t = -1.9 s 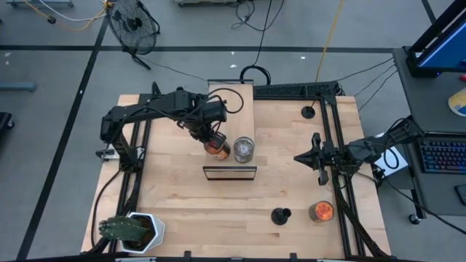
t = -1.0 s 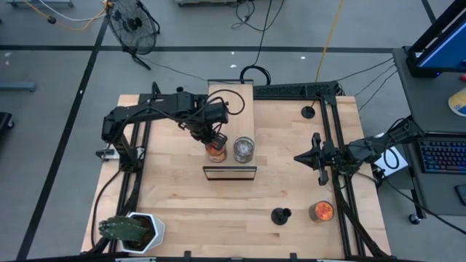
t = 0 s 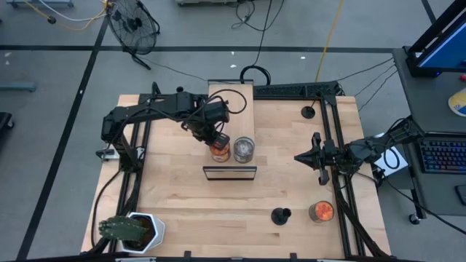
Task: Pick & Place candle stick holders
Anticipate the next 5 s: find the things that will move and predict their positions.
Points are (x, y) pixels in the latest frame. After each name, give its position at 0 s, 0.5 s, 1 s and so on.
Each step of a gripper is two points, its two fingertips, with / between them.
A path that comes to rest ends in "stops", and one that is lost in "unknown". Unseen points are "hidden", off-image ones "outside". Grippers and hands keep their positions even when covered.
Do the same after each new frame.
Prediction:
robot's left gripper: (210, 140)/(214, 143) (204, 143)/(208, 146) (210, 154)/(212, 158) (206, 160)/(208, 164) (198, 162)/(199, 165) stops
robot's right gripper: (295, 157)/(295, 157) (296, 157)/(296, 157) (297, 163)/(297, 163) (299, 170)/(299, 170) (298, 172)/(298, 172) (304, 190)/(304, 190) (326, 201)/(326, 201) (328, 199)/(328, 198) (330, 205)/(335, 199) (328, 204)/(335, 197) (325, 206)/(330, 201)

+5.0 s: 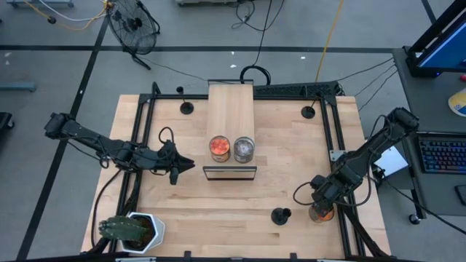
orange candle in glass jar: (321, 212) (321, 212) (320, 211) (317, 203) (310, 178) (296, 156) (282, 135) (263, 115) (248, 107) (241, 119) (240, 125)
robot's left gripper: (195, 162)/(195, 165) (195, 162)/(195, 165) (195, 162)/(195, 165) (195, 161)/(195, 165) (195, 161)/(195, 165) (196, 168)/(195, 173) (197, 170)/(196, 174) (196, 172)/(195, 176) (197, 165)/(197, 170) stops
robot's right gripper: (325, 206)/(330, 201) (329, 205)/(329, 204) (330, 206)/(330, 206) (328, 196)/(328, 196) (320, 172)/(320, 172) (307, 152)/(307, 152) (290, 127)/(290, 127) (269, 97)/(269, 97) (254, 97)/(254, 97) (247, 110)/(247, 110) (245, 115)/(245, 115)

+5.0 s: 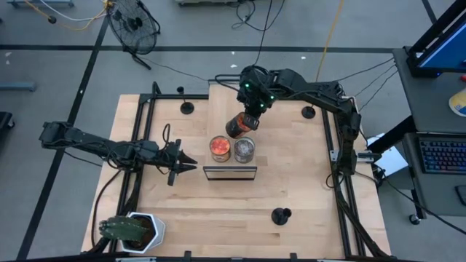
orange candle in glass jar: (240, 125) (238, 127) (239, 129) (241, 130) (242, 131) (242, 131) (236, 132) stops
robot's right gripper: (245, 115)/(245, 115) (243, 117)/(243, 117) (241, 118)/(241, 118) (238, 117)/(239, 116) (259, 113)/(259, 113) (252, 124)/(252, 124) (245, 127)/(245, 127) (244, 125)/(244, 125) (277, 106)/(277, 106) (306, 88)/(307, 87) (316, 79)/(322, 77)

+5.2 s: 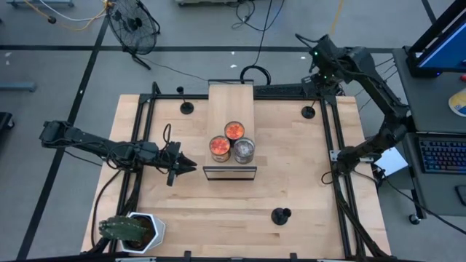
robot's right gripper: (317, 83)/(324, 80) (316, 84)/(324, 83) (317, 81)/(325, 82) (317, 87)/(325, 89) (319, 88)/(326, 92) (319, 90)/(326, 95) (312, 99)/(318, 104) (317, 89)/(322, 95) (320, 90)/(324, 97) (320, 94)/(324, 101) (311, 93)/(315, 100)

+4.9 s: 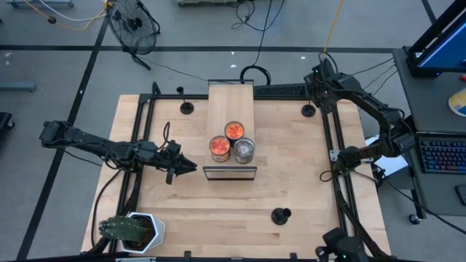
black candlestick holder: (310, 103) (310, 101) (310, 101) (307, 96) (293, 96) (278, 91) (260, 90) (241, 90) (225, 85) (217, 89) (217, 89)
robot's left gripper: (197, 166)/(197, 169) (197, 166)/(197, 169) (197, 166)/(197, 169) (198, 166)/(197, 169) (197, 161)/(196, 165) (193, 136)/(193, 140) (195, 111)/(198, 116) (205, 97)/(208, 101) (214, 82)/(218, 86) (222, 83)/(224, 88) (229, 87)/(234, 99)
robot's right gripper: (312, 94)/(315, 100) (316, 100)/(316, 101) (318, 99)/(318, 100) (314, 98)/(315, 98) (301, 101)/(301, 101) (290, 92)/(290, 93) (271, 90)/(271, 90) (256, 86)/(256, 86) (238, 82)/(238, 82) (232, 86)/(233, 85) (232, 86)/(233, 85)

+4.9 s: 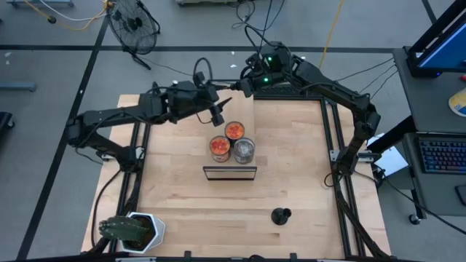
black candlestick holder: (217, 89) (218, 91) (218, 93) (217, 94) (217, 93) (215, 87) (212, 74) (214, 73) (216, 76) (219, 78) (219, 80)
robot's left gripper: (227, 86)/(232, 97) (232, 84)/(235, 95) (232, 87)/(234, 93) (232, 90)/(233, 91) (229, 89)/(229, 90) (222, 80)/(222, 80) (221, 63)/(222, 63) (223, 61)/(224, 61) (218, 64)/(219, 64) (225, 66)/(225, 66) (225, 68)/(225, 68)
robot's right gripper: (232, 86)/(233, 85) (233, 87)/(233, 87) (232, 89)/(232, 89) (230, 93)/(230, 92) (228, 91)/(230, 89) (243, 79)/(245, 76) (269, 76)/(269, 76) (281, 85)/(281, 85) stops

